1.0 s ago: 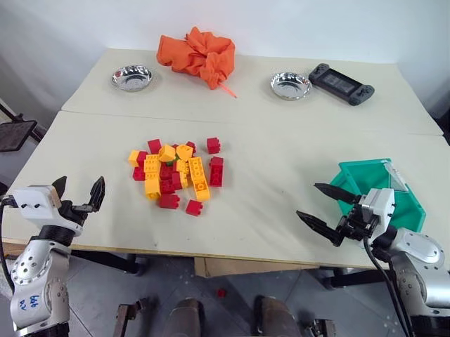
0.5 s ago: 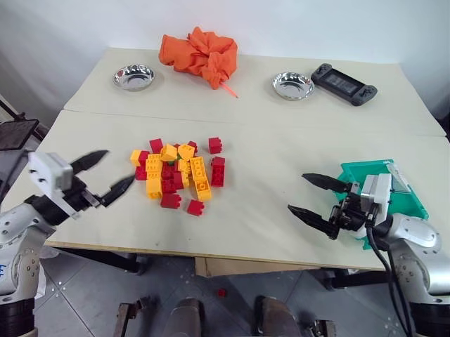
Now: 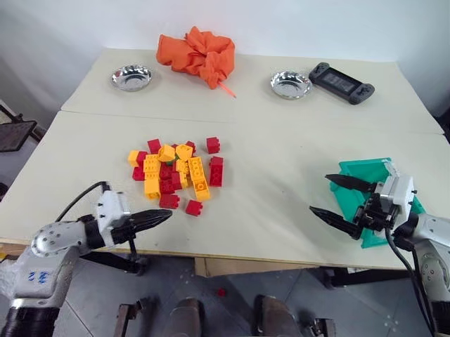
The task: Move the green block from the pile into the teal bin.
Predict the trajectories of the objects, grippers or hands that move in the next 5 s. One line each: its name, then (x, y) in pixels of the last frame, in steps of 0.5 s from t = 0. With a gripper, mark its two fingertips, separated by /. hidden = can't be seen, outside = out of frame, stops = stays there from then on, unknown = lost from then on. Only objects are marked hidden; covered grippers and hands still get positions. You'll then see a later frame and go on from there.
green block: (172, 159) hidden (169, 150) (169, 150) (169, 150) (169, 150) (168, 150) (166, 150) (159, 150) (210, 146) (265, 169)
small yellow block: (167, 153) hidden (160, 121) stops
small yellow block: (184, 152) (181, 149) (180, 135) (180, 132) (180, 132) (180, 132) (180, 132) (180, 132) (180, 132) hidden (180, 132)
small red block: (140, 173) hidden (127, 175) hidden (127, 175) (127, 175) (127, 175) (127, 175) (127, 175) hidden hidden
long yellow block: (152, 166) (151, 167) (144, 168) (143, 168) (143, 168) (143, 168) (142, 169) (141, 170) (137, 170) (147, 168) hidden
left gripper: (171, 211)/(172, 213) (198, 160)/(199, 162) (165, 141)/(167, 143) (149, 169)/(153, 173) (117, 174)/(130, 182) (117, 152)/(145, 165) (149, 140)/(168, 149) (171, 143)/(182, 148) (160, 140)/(170, 148) (218, 135)/(221, 154) (251, 150)/(252, 175)
right gripper: (325, 176)/(309, 207) (320, 168)/(302, 199) (311, 168)/(293, 198) (302, 167)/(285, 197) (292, 165)/(277, 196) (289, 166)/(275, 197) (286, 163)/(272, 195) (282, 162)/(269, 197) (281, 163)/(266, 196) (306, 164)/(285, 194) (325, 171)/(300, 198)

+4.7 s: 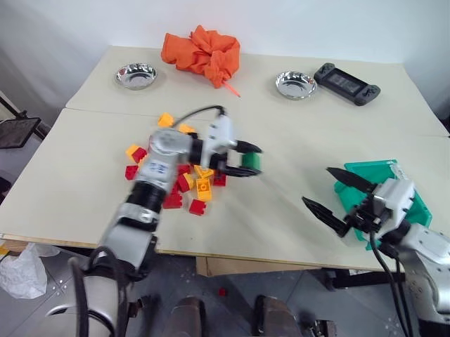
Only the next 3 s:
green block: (251, 162) (274, 174) (293, 183) (290, 181) (307, 159) (366, 147) (394, 190)
left gripper: (262, 151)/(262, 172) (243, 149)/(245, 177) (217, 156)/(222, 189) (187, 179)/(196, 214) (199, 181)/(209, 216) (220, 185)/(229, 220) (228, 183)/(237, 218)
right gripper: (326, 168)/(302, 197) (324, 173)/(299, 198) (319, 177)/(293, 196) (301, 176)/(280, 186) (315, 154)/(299, 164) (375, 144)/(356, 152) (407, 182)/(390, 190)

